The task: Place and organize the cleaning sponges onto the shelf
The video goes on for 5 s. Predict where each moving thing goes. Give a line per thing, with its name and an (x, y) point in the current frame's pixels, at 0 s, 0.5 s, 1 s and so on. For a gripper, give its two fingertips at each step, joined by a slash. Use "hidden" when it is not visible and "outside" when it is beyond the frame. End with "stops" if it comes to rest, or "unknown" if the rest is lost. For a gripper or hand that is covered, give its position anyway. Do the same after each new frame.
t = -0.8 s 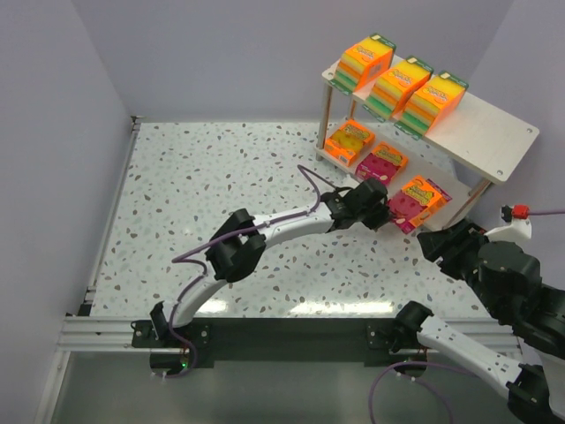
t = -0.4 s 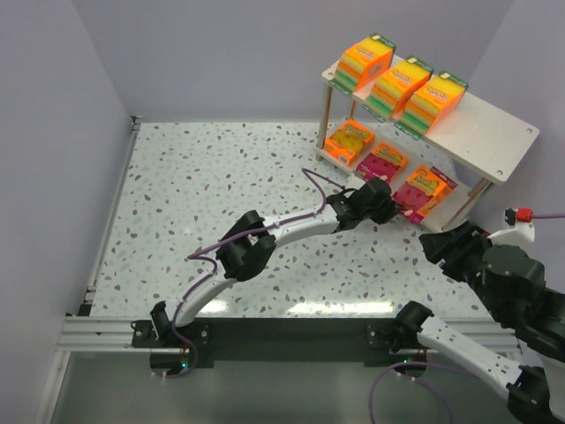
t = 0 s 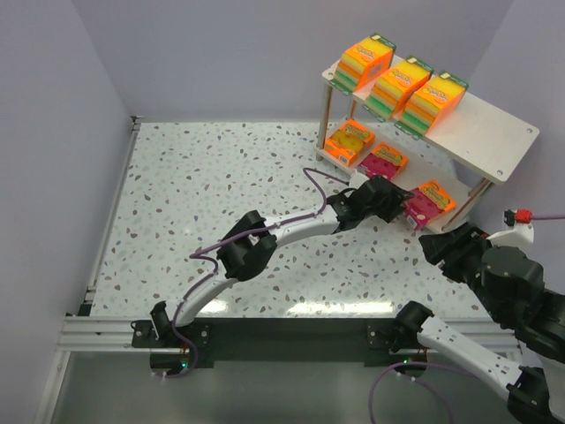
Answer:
pink and orange sponge box: (428, 204) (417, 218) (402, 233) (402, 233) (404, 232) (404, 231) (397, 233) (394, 233) (394, 233) (396, 234) (400, 237)
robot's left gripper: (404, 208)/(412, 195) (396, 216)/(404, 207) (402, 212)/(410, 203) (393, 223)/(401, 214) (396, 233)/(405, 225) (406, 227)/(413, 219) (410, 199)/(416, 190) (382, 215)/(390, 208) (351, 223)/(363, 217) (356, 237)/(370, 232) (375, 240)/(375, 240)

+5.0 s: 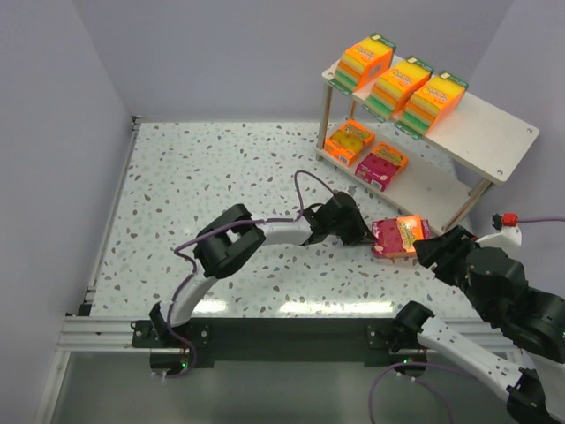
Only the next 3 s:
pink and orange sponge box: (400, 237) (427, 199) (433, 184) (423, 189) (418, 190) stops
robot's left gripper: (375, 240)/(375, 240) (387, 226)/(387, 226) (411, 202)/(411, 202) (406, 204)/(410, 196) (404, 210)/(411, 200) (338, 178)/(358, 172) (280, 165)/(311, 168)
robot's right gripper: (417, 241)/(434, 251) (417, 241)/(434, 251) (417, 241)/(434, 251) (418, 242)/(434, 252) (418, 243)/(434, 253) (404, 250)/(425, 259) (377, 236)/(408, 245)

